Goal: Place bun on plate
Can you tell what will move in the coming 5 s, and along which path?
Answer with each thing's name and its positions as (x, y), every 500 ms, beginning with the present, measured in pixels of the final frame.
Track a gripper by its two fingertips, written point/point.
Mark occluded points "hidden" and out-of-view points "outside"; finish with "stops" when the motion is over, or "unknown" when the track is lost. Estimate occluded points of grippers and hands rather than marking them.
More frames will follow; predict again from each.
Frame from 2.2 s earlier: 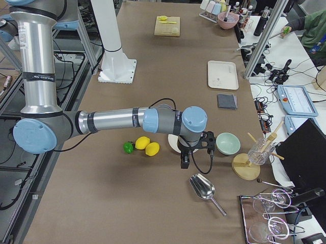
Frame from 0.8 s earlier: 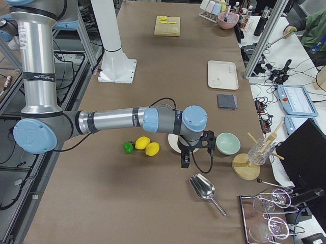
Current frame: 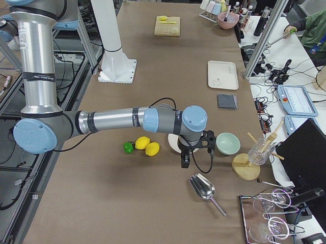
round cream plate: (184, 142) (184, 142) (184, 142) (184, 142) (184, 142) (184, 142) (185, 141) (185, 141) (186, 139) (189, 133) (191, 128)
robot's right gripper: (183, 146)/(183, 164) (183, 146)/(183, 164) (183, 146)/(183, 164) (183, 146)/(183, 164) (184, 145)/(184, 163) (186, 144)/(187, 161) (188, 144)/(189, 160) (186, 144)/(186, 158) (185, 148)/(185, 162) (186, 152)/(186, 156) (190, 139)/(190, 140)

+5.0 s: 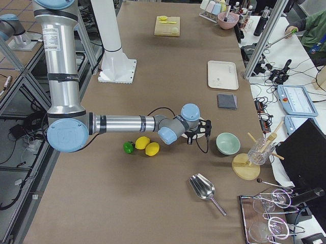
round cream plate: (191, 128) (193, 104) (186, 84) (182, 77) (178, 70) (175, 69) stops
robot's left gripper: outside outside outside (186, 10)/(186, 13) (184, 22)/(184, 25) (182, 25)/(182, 28) (181, 26)/(181, 30) (179, 26)/(178, 30) (175, 26)/(174, 30) (175, 27)/(174, 31) (175, 29)/(174, 31)
robot's right gripper: (190, 138)/(190, 139) (193, 114)/(193, 115) (186, 92)/(186, 92) (178, 78)/(178, 78) (173, 75)/(173, 76) (170, 76)/(170, 76) (170, 77)/(170, 78) (174, 72)/(171, 78) (177, 67)/(173, 77) (179, 65)/(175, 75) (184, 68)/(180, 78)

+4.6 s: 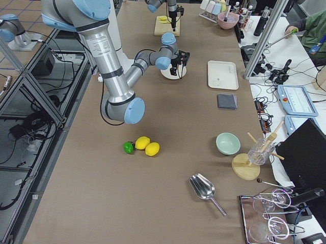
small pale bun: (175, 30) (175, 30) (177, 31) (181, 31) (186, 34) (183, 43) (175, 56) (172, 62) (172, 67) stops
robot's left gripper: (175, 28)/(174, 31) (175, 29)/(174, 31) (175, 30)/(175, 31) (179, 30)/(179, 31) (187, 32)/(187, 34) (183, 43)/(183, 45) (174, 55)/(174, 57) (171, 62)/(171, 64) (172, 66)/(172, 69) (171, 68)/(171, 71) (171, 67)/(171, 71)
robot's right gripper: (180, 65)/(176, 75) (186, 70)/(182, 81) (191, 94)/(191, 105) (189, 122)/(190, 136) (185, 146)/(186, 162) (180, 151)/(181, 168) (180, 148)/(180, 165) stops

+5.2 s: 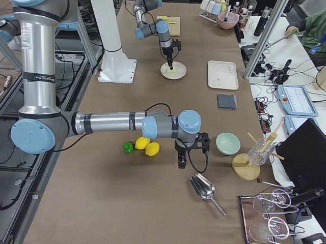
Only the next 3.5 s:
robot's left gripper: (172, 63)/(172, 70) (184, 49)/(184, 56) (197, 28)/(196, 35) (200, 8)/(198, 15) outside outside stops

